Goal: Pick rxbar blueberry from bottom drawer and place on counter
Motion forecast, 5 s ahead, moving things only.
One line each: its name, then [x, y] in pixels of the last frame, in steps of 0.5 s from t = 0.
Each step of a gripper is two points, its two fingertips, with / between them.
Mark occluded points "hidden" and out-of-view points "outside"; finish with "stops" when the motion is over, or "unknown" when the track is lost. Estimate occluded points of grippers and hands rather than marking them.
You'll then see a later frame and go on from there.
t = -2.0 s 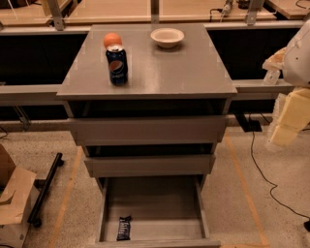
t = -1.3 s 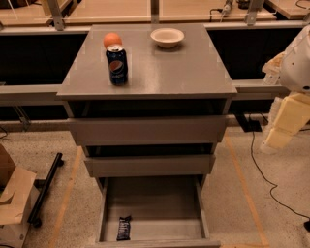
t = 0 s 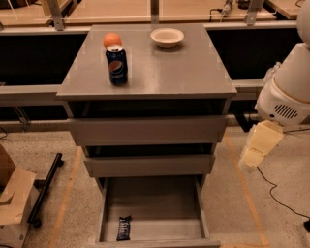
robot gripper with yellow fingers: [245, 169]/[259, 105] [228, 178]/[255, 123] [204, 187]/[242, 143] [184, 188]/[224, 154] [181, 187]/[220, 155] [164, 190]/[206, 165] [149, 194]/[192, 173] [147, 196]/[190, 176] [144, 198]/[187, 178] [134, 207]/[176, 190] [126, 210]/[168, 195]

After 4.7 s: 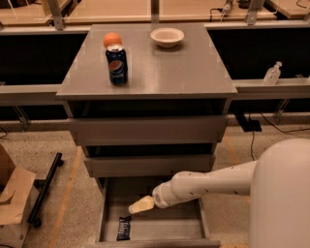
robot gripper with yellow fingers: [131, 210]/[172, 193] [124, 210]/[166, 197] [121, 209]/[163, 198] [120, 207]/[161, 199] [118, 205]/[158, 199] [115, 207]/[155, 200] [112, 209]/[151, 201] [108, 212]/[148, 204] [108, 214]/[147, 205] [108, 215]/[147, 207] [108, 219]/[147, 210]

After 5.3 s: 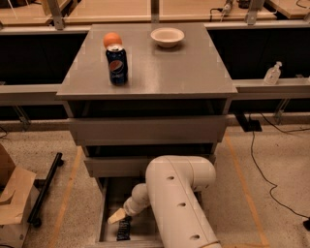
dark blue rxbar blueberry snack bar: [124, 229] [124, 229] [124, 229] [124, 229] [123, 229] [120, 231] [117, 232] stops
robot gripper with yellow fingers: [109, 221]/[146, 212] [108, 226]/[145, 217] [106, 229]/[143, 219] [110, 227]/[138, 220] [114, 226]/[132, 222] [115, 226]/[127, 224] [116, 226]/[123, 226] stops

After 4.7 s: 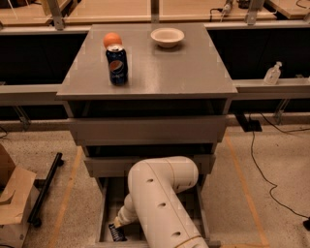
robot gripper with yellow fingers: [116, 226]/[123, 226] [116, 226]/[123, 226] [116, 226]/[123, 226] [116, 226]/[123, 226] [116, 226]/[123, 226] [116, 226]/[123, 226] [111, 228]/[129, 224] [105, 231]/[136, 222] [105, 231]/[136, 221] [109, 229]/[131, 223] [116, 227]/[123, 226]

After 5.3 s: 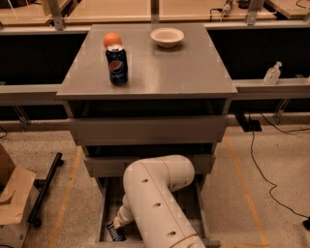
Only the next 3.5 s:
dark blue rxbar blueberry snack bar: [116, 232] [117, 232] [119, 230] hidden hidden hidden [106, 208] [108, 210]
robot gripper with yellow fingers: [115, 227]/[122, 226] [116, 227]/[122, 226] [118, 225]/[124, 224] [112, 216]/[118, 215] [106, 207]/[113, 206] [103, 202]/[109, 201] [103, 203]/[109, 202] [107, 205]/[113, 204]

